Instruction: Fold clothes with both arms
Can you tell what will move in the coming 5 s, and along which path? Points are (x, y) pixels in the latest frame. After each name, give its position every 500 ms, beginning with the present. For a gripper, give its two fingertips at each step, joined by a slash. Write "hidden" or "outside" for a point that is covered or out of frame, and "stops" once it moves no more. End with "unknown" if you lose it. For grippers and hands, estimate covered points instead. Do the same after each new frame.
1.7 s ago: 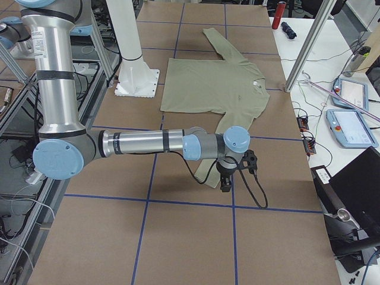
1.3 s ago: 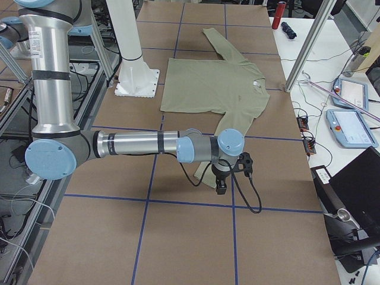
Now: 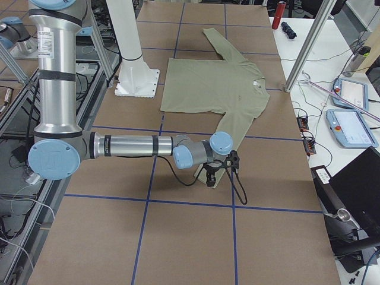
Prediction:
olive green long-sleeve shirt: (218, 93) (218, 93) (218, 93) (218, 93) (218, 93) (218, 93) (218, 92) (218, 91) (218, 88) (217, 85) (216, 84)
robot's right gripper: (207, 165)/(209, 183) (217, 169)/(216, 185) (218, 176)/(215, 192) (217, 177)/(214, 192) (216, 178)/(214, 190) (215, 182)/(214, 187) (215, 175)/(215, 175) (219, 145)/(218, 145) (227, 99)/(227, 99) (234, 69)/(234, 69) (232, 53)/(232, 53)

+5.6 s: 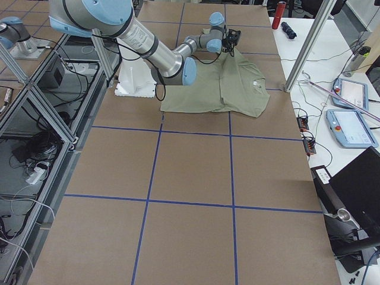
robot's left gripper: outside outside (221, 9)/(220, 11) (222, 21)/(221, 25) (219, 23)/(217, 27) (215, 27)/(213, 30) (212, 28)/(211, 31) (211, 29)/(211, 31) (211, 30)/(211, 30) (213, 28)/(213, 28) (220, 39)/(220, 39)
robot's right gripper: (231, 50)/(231, 51) (233, 42)/(230, 50) (241, 49)/(235, 62) (252, 70)/(245, 84) (256, 84)/(251, 100) (256, 85)/(251, 101) (256, 85)/(251, 100) (256, 85)/(251, 100) (256, 87)/(251, 102) (256, 89)/(251, 105) (256, 100)/(250, 116)

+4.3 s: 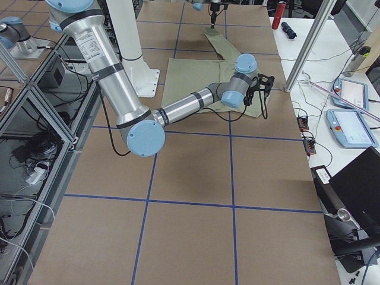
robot's left gripper: (212, 29)/(212, 29) (218, 31)/(218, 31) (226, 57)/(226, 57) (235, 84)/(235, 85) (235, 92)/(237, 92) (223, 79)/(226, 79) (207, 58)/(209, 57) (200, 51)/(202, 50) (198, 48)/(200, 47) stops
robot's right gripper: (256, 88)/(251, 103) (257, 95)/(251, 111) (253, 109)/(248, 126) (250, 115)/(244, 131) (249, 114)/(243, 131) (239, 104)/(234, 120) (202, 97)/(196, 111) (179, 96)/(172, 108) (170, 99)/(162, 111) (166, 102)/(159, 113) (165, 105)/(160, 113)

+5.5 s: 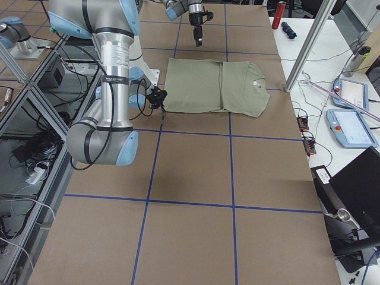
robot's left gripper: (198, 48)/(200, 47) (194, 48)/(196, 48) (179, 53)/(182, 55) (171, 56)/(174, 59) (169, 58)/(171, 61) (168, 59)/(169, 62) (168, 60)/(169, 61) (170, 59)/(170, 59) (163, 53)/(163, 53) (159, 47)/(159, 47) (173, 46)/(173, 46)
robot's right gripper: (164, 107)/(163, 108) (164, 104)/(163, 104) (164, 103)/(163, 103) (164, 103)/(163, 103) (164, 103)/(164, 103) (164, 103)/(164, 104) (164, 103)/(164, 104) (165, 103)/(164, 103) (161, 103)/(160, 104) (160, 100)/(159, 100) (175, 98)/(174, 98)

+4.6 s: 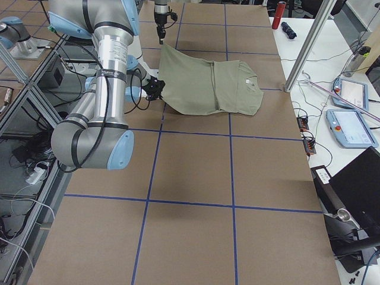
olive green long-sleeve shirt: (208, 84) (218, 86) (224, 87) (228, 87) (233, 87) stops
robot's left gripper: (161, 46)/(161, 46) (181, 47)/(181, 47) (214, 47)/(214, 47) (232, 51)/(232, 51) (242, 53)/(242, 53) (244, 54)/(244, 54) (245, 53)/(245, 53) (244, 52)/(245, 53) stops
robot's right gripper: (162, 99)/(162, 99) (183, 98)/(182, 98) (217, 97)/(217, 97) (241, 101)/(241, 102) (253, 105)/(253, 106) (254, 108)/(254, 108) (254, 106)/(252, 109) (250, 102)/(246, 109) (233, 102)/(229, 110) (221, 104)/(214, 113) (216, 108)/(210, 117)

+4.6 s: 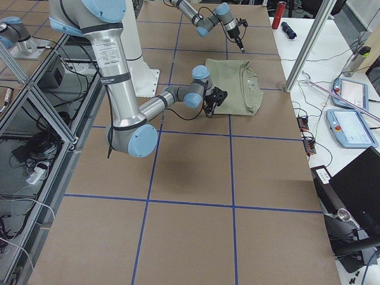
olive green long-sleeve shirt: (233, 87) (233, 87) (232, 87) (230, 88) (210, 94) (191, 99) (187, 100) (185, 100) (184, 100) (183, 100) (191, 96)
robot's left gripper: (243, 51)/(244, 53) (243, 50)/(244, 51) (244, 49)/(245, 51) (242, 47)/(243, 48) (228, 45)/(228, 45) (212, 50)/(214, 50) (200, 55)/(203, 56) (190, 64)/(193, 66) (192, 67)/(195, 70) (194, 69)/(196, 71) (195, 69)/(197, 70)
robot's right gripper: (219, 105)/(213, 114) (215, 109)/(209, 117) (211, 113)/(209, 115) (204, 113)/(204, 113) (173, 103)/(173, 103) (144, 93)/(143, 94) (138, 93)/(133, 98) (170, 91)/(160, 102) (185, 93)/(175, 104) stops

